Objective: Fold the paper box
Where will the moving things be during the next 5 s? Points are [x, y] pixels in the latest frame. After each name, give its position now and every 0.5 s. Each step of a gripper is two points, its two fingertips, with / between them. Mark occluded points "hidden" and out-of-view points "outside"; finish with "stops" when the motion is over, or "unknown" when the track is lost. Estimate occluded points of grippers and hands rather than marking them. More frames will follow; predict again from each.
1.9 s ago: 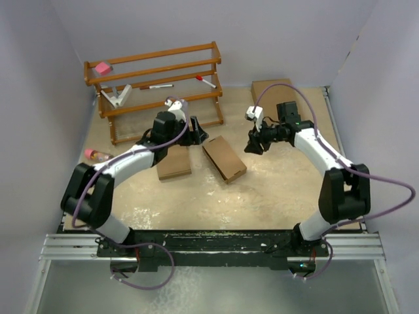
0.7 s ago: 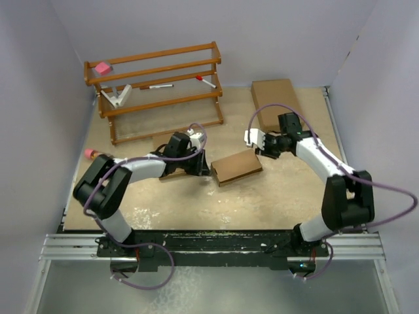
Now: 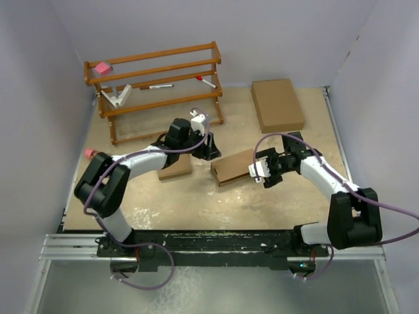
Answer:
robot's left gripper: [211, 151]/[221, 155] [221, 156]/[226, 161] [225, 155]/[229, 160] [207, 134]/[217, 138] [204, 148]/[214, 151] [209, 160]/[216, 162] [206, 157]/[215, 159] [186, 142]/[203, 147] [201, 179]/[214, 178] [210, 184]/[221, 179] [219, 179]/[228, 174]
robot's right gripper: [264, 177]/[258, 158] [261, 171]/[258, 160] [260, 165]/[258, 161] [259, 168]/[258, 152] [231, 188]/[223, 170] [222, 184]/[219, 174] [229, 187]/[223, 169] [257, 155]/[266, 145] [256, 164]/[259, 162] [260, 163]/[261, 164] [263, 162]/[264, 162]

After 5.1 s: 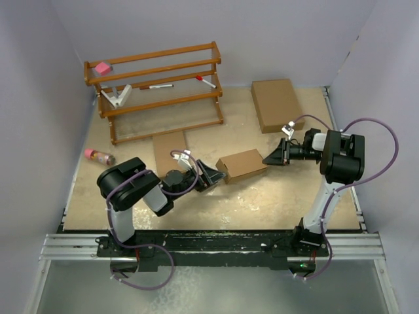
small brown cardboard box: [242, 166] [242, 166] [242, 166] [243, 164] [234, 142] [231, 135] [237, 150] [240, 158] stops
robot's left gripper: [218, 179]/[226, 174] [220, 174]/[228, 170] [228, 169]/[235, 165] [230, 168]/[234, 167] [222, 157]/[229, 158] [224, 136]/[233, 143] [236, 147]/[242, 168] [238, 159]/[246, 182] [205, 151]/[212, 152] [218, 131]/[226, 131] [225, 139]/[231, 139]
robot's right gripper: [263, 162]/[264, 163] [263, 162]/[264, 163] [263, 161]/[264, 162] [264, 161]/[267, 162] [274, 150]/[280, 146] [280, 145]/[288, 140] [281, 145]/[289, 140] [283, 146]/[290, 141] [256, 169]/[256, 166] [236, 188]/[235, 187] [239, 178]/[239, 177]

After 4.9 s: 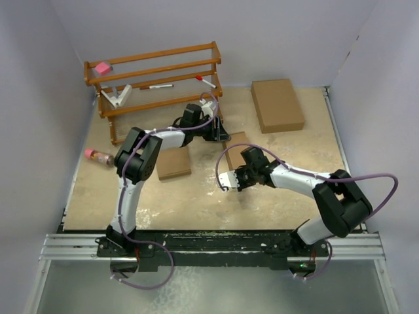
small brown cardboard box: [240, 155] [241, 154] [241, 154] [243, 154] [247, 150] stops
robot's left gripper: [224, 139]/[231, 139] [216, 128]/[226, 127] [215, 144]/[216, 144] [233, 169]/[234, 169] [238, 163]/[240, 163] [203, 124]/[217, 128] [175, 93]/[195, 102] [174, 99]/[194, 109] [176, 102]/[195, 111] stops
robot's right gripper: [238, 179]/[238, 178] [246, 175]/[245, 168] [261, 156]/[261, 156] [254, 157]/[255, 157] [269, 149]/[272, 146] [287, 120]/[308, 101] [298, 84]/[327, 70] [302, 83]/[333, 73] [300, 89]/[329, 78] [299, 94]/[328, 82] [299, 94]/[328, 82]

